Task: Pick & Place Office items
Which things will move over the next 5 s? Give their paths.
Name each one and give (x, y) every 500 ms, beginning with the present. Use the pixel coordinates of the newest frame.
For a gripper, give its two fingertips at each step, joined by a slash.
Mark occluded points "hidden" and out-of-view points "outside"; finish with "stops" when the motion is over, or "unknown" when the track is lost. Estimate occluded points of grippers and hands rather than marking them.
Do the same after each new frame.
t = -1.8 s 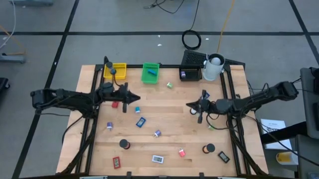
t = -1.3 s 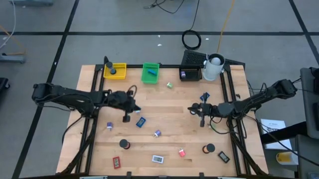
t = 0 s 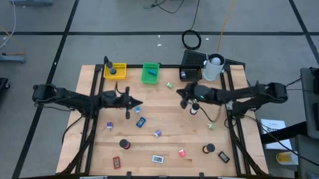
robot's left gripper: (143, 102)/(143, 102) (142, 97)/(142, 98) (141, 93)/(141, 94) stops
robot's right gripper: (176, 91)/(176, 90) (169, 86)/(173, 82) (169, 82)/(174, 77) (169, 81)/(174, 77) (169, 81)/(174, 76) (168, 85)/(172, 80) (168, 84)/(173, 78) (177, 88)/(176, 80) (179, 89)/(176, 82) (179, 88)/(177, 85) (175, 91)/(175, 87)

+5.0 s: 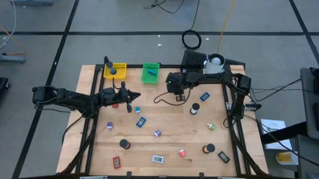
robot's right gripper: (175, 91)/(175, 87) (184, 81)/(185, 78) (188, 70)/(191, 68) (187, 70)/(190, 69) (185, 67)/(188, 65) (185, 68)/(188, 66) (185, 70)/(189, 67) (192, 67)/(195, 65) (203, 66)/(203, 66) (208, 64)/(208, 64) (208, 65)/(208, 65)

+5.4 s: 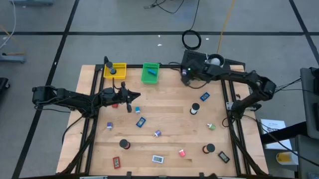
robot's right gripper: (189, 72)/(190, 72) (185, 74)/(185, 74) (184, 74)/(184, 74) (179, 74)/(179, 74) (180, 70)/(180, 70) (178, 84)/(178, 84) (182, 89)/(182, 89) (203, 89)/(206, 87) (203, 93)/(212, 91) (200, 92)/(208, 92) (203, 93)/(212, 93)

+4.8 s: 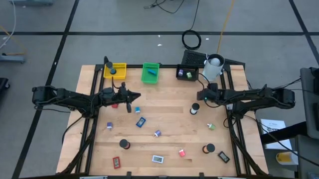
blue rectangular eraser: hidden hidden hidden hidden hidden hidden (174, 84) (168, 87) (165, 88) (157, 81) (148, 68)
robot's left gripper: (141, 94)/(141, 95) (141, 94)/(141, 95) (141, 94)/(141, 95) (141, 94)/(141, 95) (141, 94)/(141, 95) (141, 93)/(141, 94) (150, 88)/(151, 92) (157, 82)/(160, 88) (163, 84)/(165, 89) (158, 77)/(159, 79) (147, 66)/(148, 67)
robot's right gripper: (201, 93)/(209, 92) (202, 94)/(210, 93) (200, 92)/(208, 90) (200, 92)/(207, 88) (199, 94)/(204, 92) (198, 93)/(201, 91) (178, 87)/(181, 83) (167, 91)/(169, 87) (164, 92)/(166, 87) (166, 90)/(169, 84) (166, 90)/(169, 83)

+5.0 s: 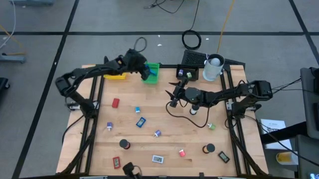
blue rectangular eraser: (147, 67) hidden hidden hidden hidden hidden (149, 76) stops

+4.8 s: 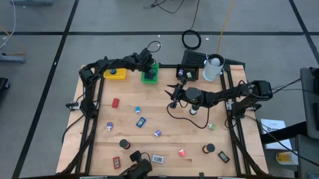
black spool of red thread: (125, 144) (125, 144) (125, 144) (125, 144) (125, 144) (125, 144) (125, 144) (125, 144) (125, 144) (125, 144) (128, 137)
robot's left gripper: (150, 68)/(150, 69) (149, 76)/(149, 76) (142, 92)/(142, 92) (141, 107)/(141, 107) (140, 112)/(140, 112) (132, 126)/(131, 131) (126, 136)/(126, 150) (124, 139)/(125, 153) (124, 137)/(125, 149) (124, 138)/(125, 147) (128, 134)/(128, 141)
robot's right gripper: (165, 90)/(167, 85) (167, 90)/(168, 89) (168, 90)/(168, 90) (176, 97)/(176, 97) (185, 101)/(186, 101) (183, 103)/(184, 103) stops

